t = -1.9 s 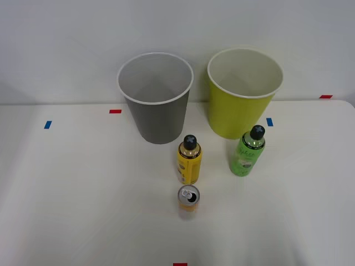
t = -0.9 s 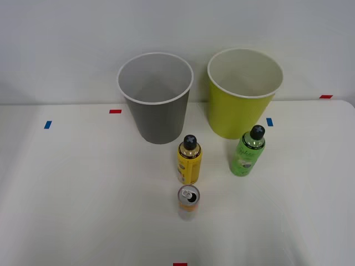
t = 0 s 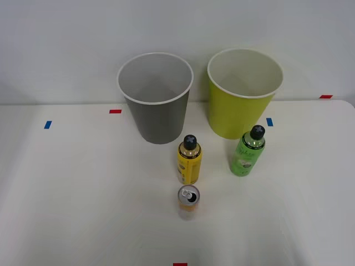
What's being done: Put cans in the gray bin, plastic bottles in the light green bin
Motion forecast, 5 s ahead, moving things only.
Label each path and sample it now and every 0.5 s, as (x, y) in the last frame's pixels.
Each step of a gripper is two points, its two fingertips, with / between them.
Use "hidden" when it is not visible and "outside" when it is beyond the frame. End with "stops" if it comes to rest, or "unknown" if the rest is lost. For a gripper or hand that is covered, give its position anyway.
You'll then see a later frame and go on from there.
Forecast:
robot's right gripper: outside outside outside outside (263, 241)/(312, 240) (244, 200)/(286, 199) (235, 163)/(275, 163) (233, 147)/(270, 148) (234, 136)/(270, 136) (241, 136)/(266, 136) (252, 137)/(259, 137)

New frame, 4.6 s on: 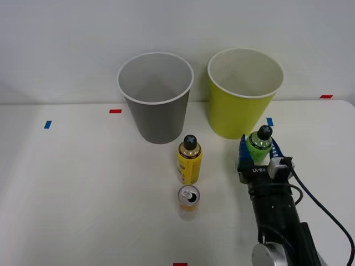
green plastic bottle: (254, 152) (254, 152) (258, 162) (273, 153) (287, 134) (279, 90) (272, 45) (267, 28) (261, 37) (243, 79) (232, 100)
robot's right gripper: (246, 137)/(265, 136) (251, 137)/(258, 137) (255, 144)/(262, 144) (276, 145)/(283, 147) (294, 109)/(300, 111) (288, 55)/(294, 58) (276, 16)/(282, 20) (275, 2)/(282, 4) (262, 15)/(269, 17) (253, 8)/(277, 15) (249, 2)/(281, 12)

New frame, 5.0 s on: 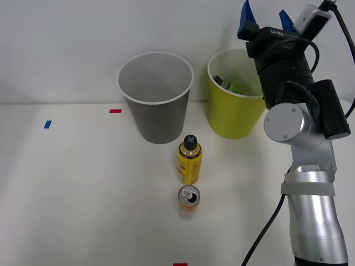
robot's right gripper: (249, 2)/(281, 12) (274, 32)/(308, 42) (298, 92)/(338, 99) (294, 135)/(336, 138) (294, 167)/(337, 169) (293, 183)/(337, 183) (289, 217)/(331, 221) (282, 253)/(320, 256) outside/(313, 265) (270, 258)/(312, 257) (268, 252)/(310, 250)

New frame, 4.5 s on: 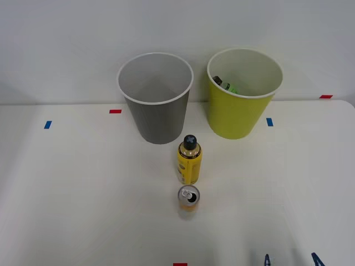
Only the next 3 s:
robot's right gripper: (270, 259)/(313, 258) (268, 252)/(310, 250) stops

